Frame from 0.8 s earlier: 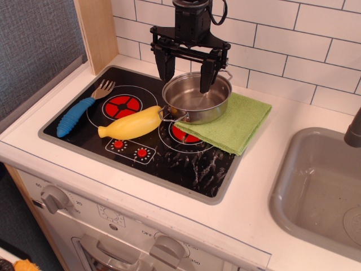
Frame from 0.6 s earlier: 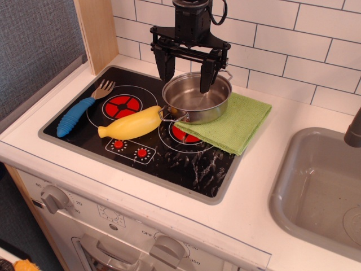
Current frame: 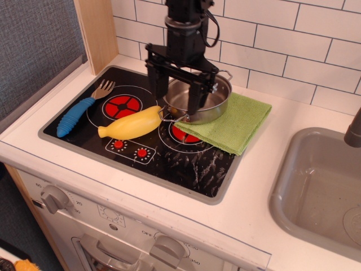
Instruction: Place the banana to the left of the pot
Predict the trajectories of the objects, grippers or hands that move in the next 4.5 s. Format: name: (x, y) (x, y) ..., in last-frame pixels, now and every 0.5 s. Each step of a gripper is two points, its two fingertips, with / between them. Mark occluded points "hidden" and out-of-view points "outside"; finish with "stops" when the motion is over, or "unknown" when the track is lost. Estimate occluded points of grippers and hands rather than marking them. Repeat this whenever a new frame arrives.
yellow toy banana: (132, 124) (132, 124) (132, 124) (131, 126) (133, 129) (114, 114) (108, 93) (121, 89) (137, 85) (140, 85)
black robot gripper: (159, 99)/(192, 113) (124, 117)/(154, 136) (113, 120)/(142, 139) (117, 126)/(145, 145) (124, 132)/(143, 146) (105, 118)/(128, 131) (99, 97)/(121, 108) (112, 92)/(134, 102) (127, 89)/(150, 100) (125, 91)/(153, 101)

